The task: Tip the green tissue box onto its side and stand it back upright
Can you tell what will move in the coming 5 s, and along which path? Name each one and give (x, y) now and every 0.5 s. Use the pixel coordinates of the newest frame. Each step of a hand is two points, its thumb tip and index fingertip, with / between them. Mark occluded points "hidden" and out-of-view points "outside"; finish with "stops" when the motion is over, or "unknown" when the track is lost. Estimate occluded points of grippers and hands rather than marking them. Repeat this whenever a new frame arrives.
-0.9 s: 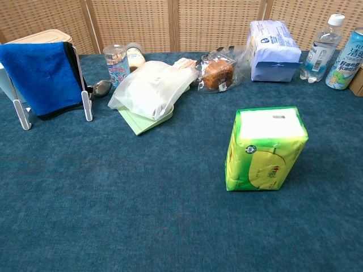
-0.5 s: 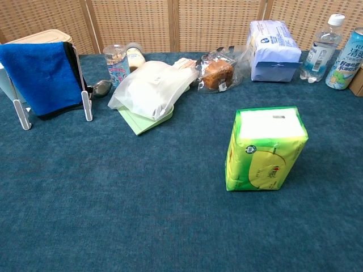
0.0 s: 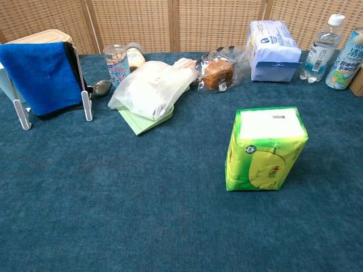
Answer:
green and yellow tissue box: (263, 148) (263, 148) (263, 148) (263, 150) (251, 125) (232, 106) (233, 121) (250, 130) (271, 142) (275, 144) (273, 144)
silver five-fingered robot hand: outside (318, 156)/(249, 75) (267, 162)/(206, 97) (254, 160)/(214, 121) (240, 130)/(212, 97) (229, 106)/(206, 71) (235, 120)/(214, 84) (262, 134)/(225, 79) (287, 147)/(239, 85) (278, 163)/(224, 96) (253, 159)/(209, 103)

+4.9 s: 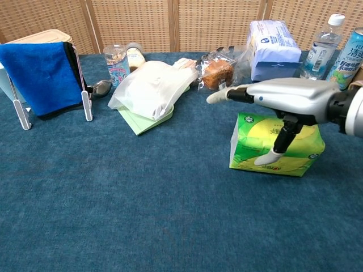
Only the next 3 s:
green and yellow tissue box: (275, 144) (266, 143) (249, 140) (212, 129) (224, 139) (240, 142) (253, 149)
silver five-fingered robot hand: (255, 163)/(208, 101) (242, 143)/(216, 112) (227, 121)/(218, 114) (204, 97)/(199, 90) (225, 112)/(217, 103) (258, 128)/(225, 80) (290, 149)/(244, 64)

